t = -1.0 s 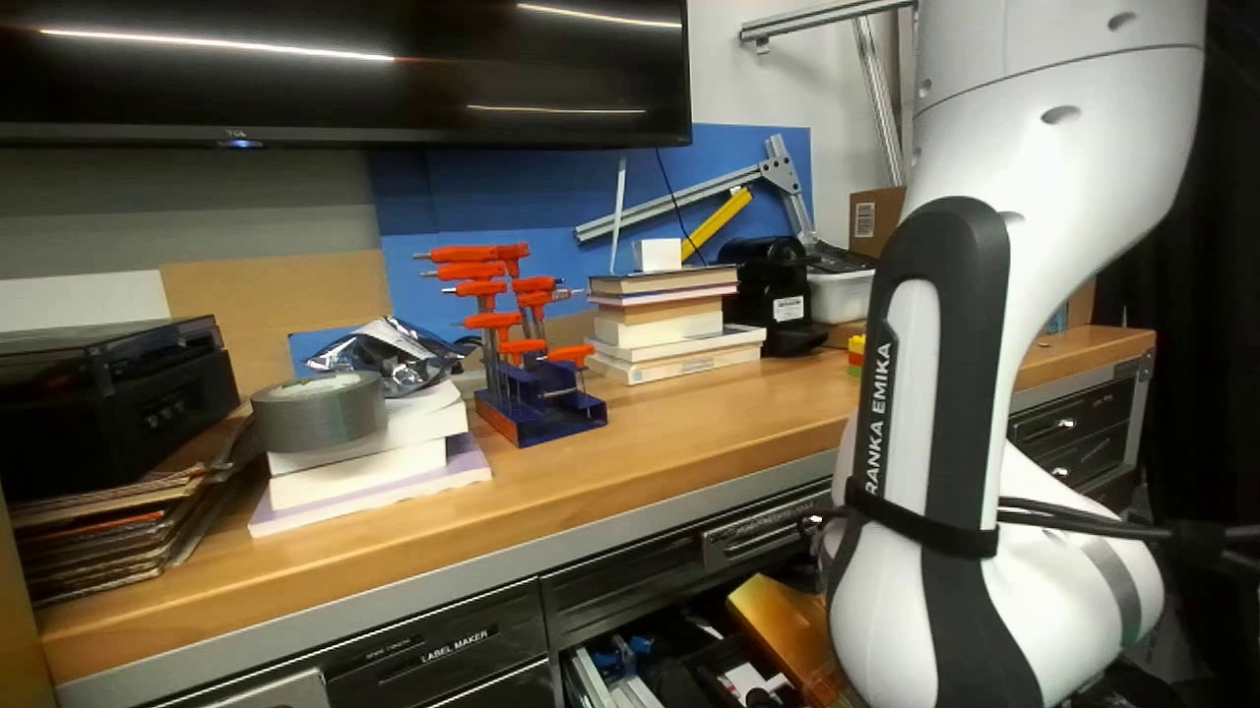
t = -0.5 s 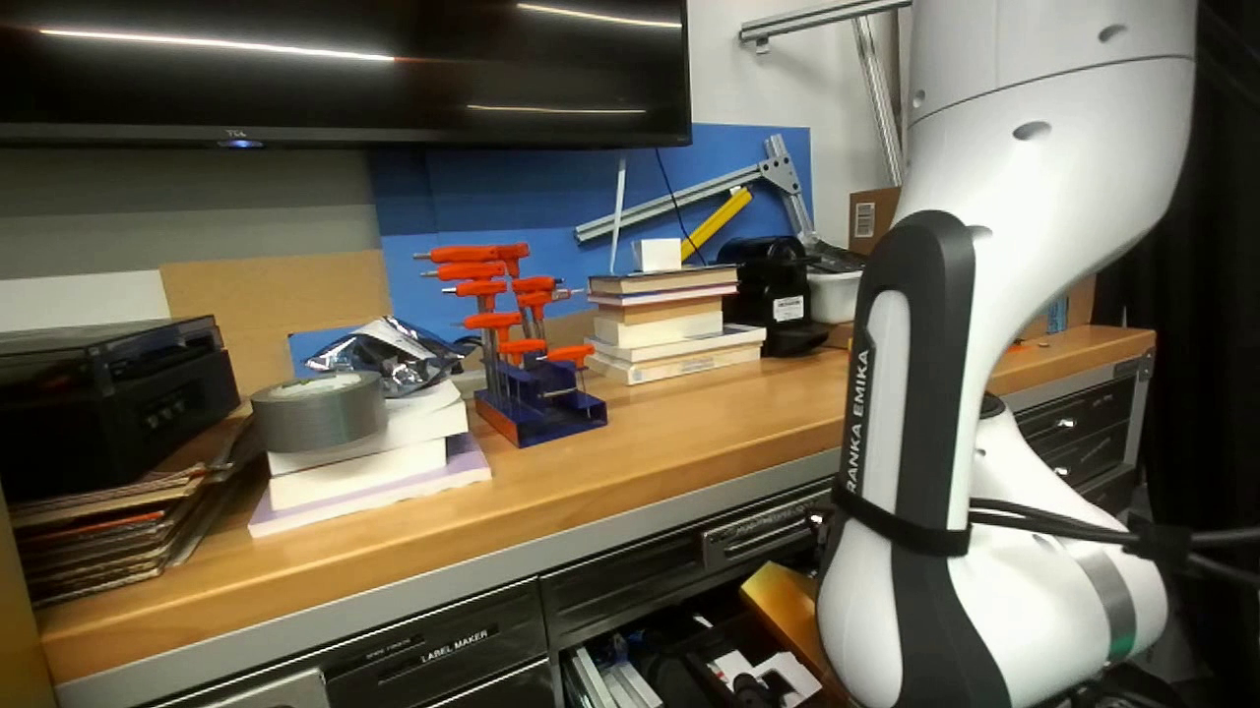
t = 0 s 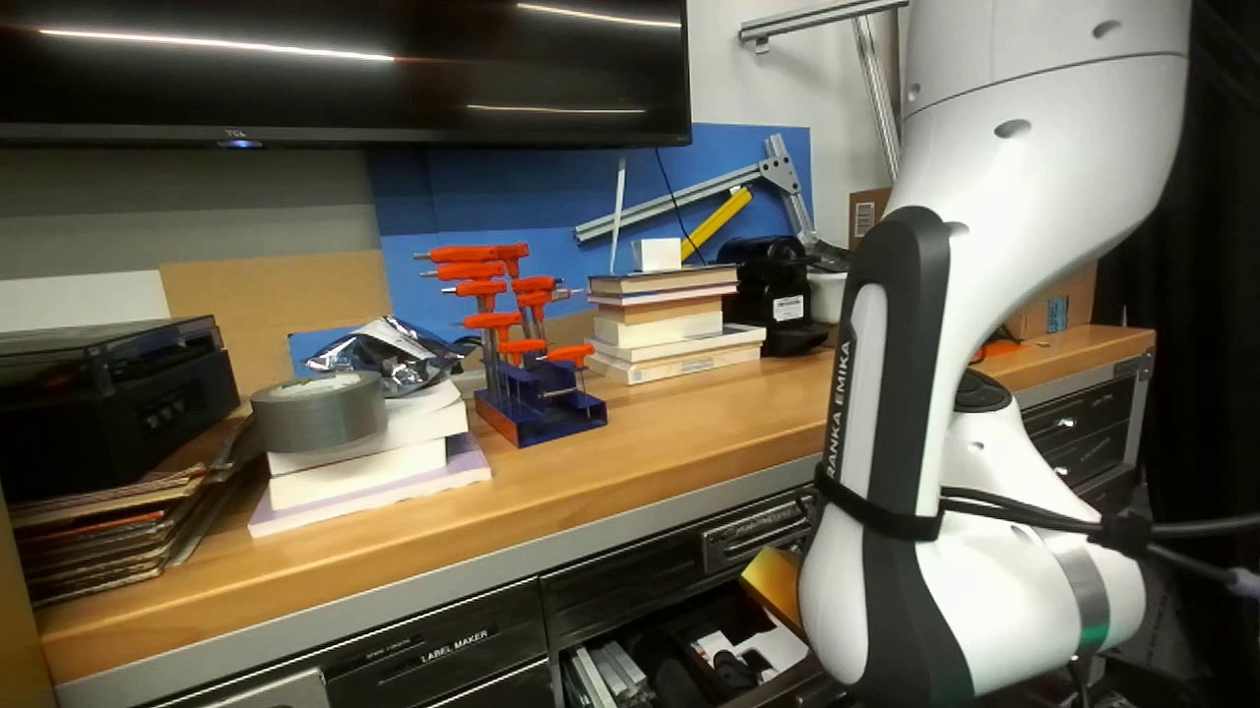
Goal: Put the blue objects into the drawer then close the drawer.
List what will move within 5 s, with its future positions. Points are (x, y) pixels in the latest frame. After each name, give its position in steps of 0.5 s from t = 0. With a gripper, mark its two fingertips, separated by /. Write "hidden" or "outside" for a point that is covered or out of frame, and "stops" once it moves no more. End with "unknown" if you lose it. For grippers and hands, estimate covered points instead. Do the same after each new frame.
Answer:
black tool drawer: (778, 629) (759, 613) (752, 606) (752, 606) (752, 606) (750, 595) (745, 564) (741, 544) stops
gripper: (861, 687)/(786, 622) (804, 627)/(737, 573) (807, 672)/(722, 631) outside outside outside outside outside outside outside (889, 626)/(787, 641)

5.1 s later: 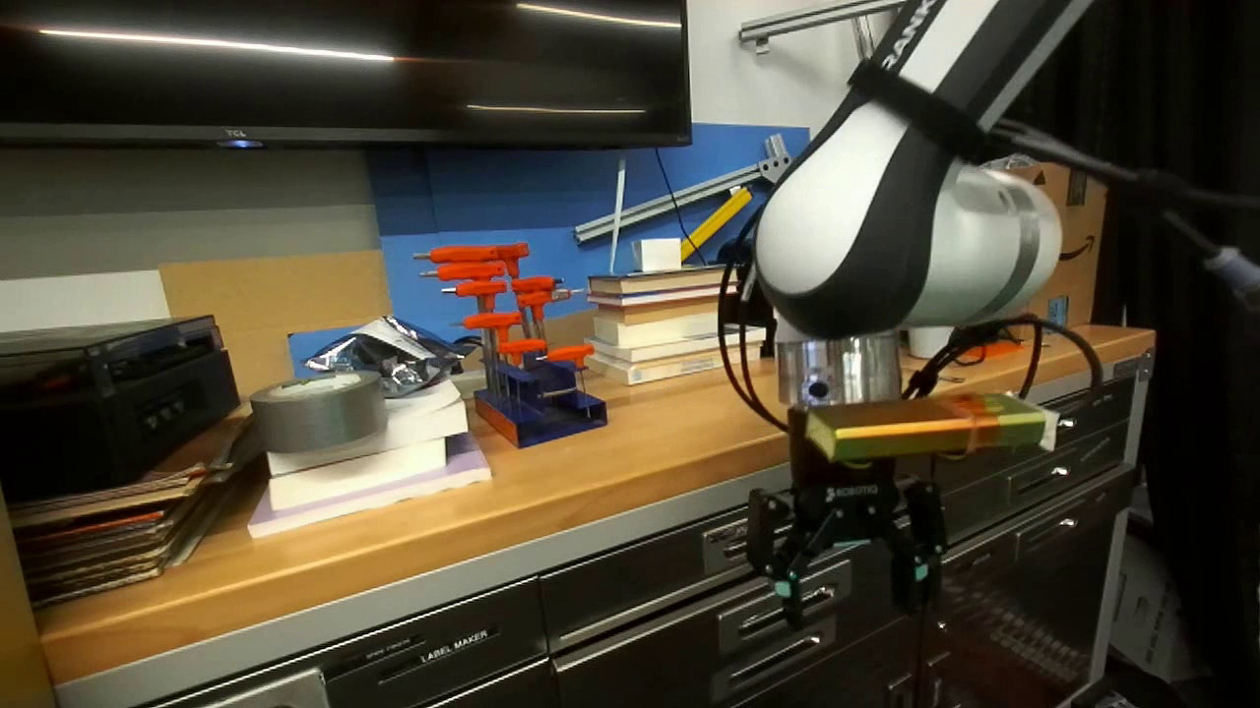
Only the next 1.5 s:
gripper: (899, 609)/(797, 625) (993, 472)/(897, 487) (1056, 346)/(959, 355) (1098, 282)/(1011, 285)

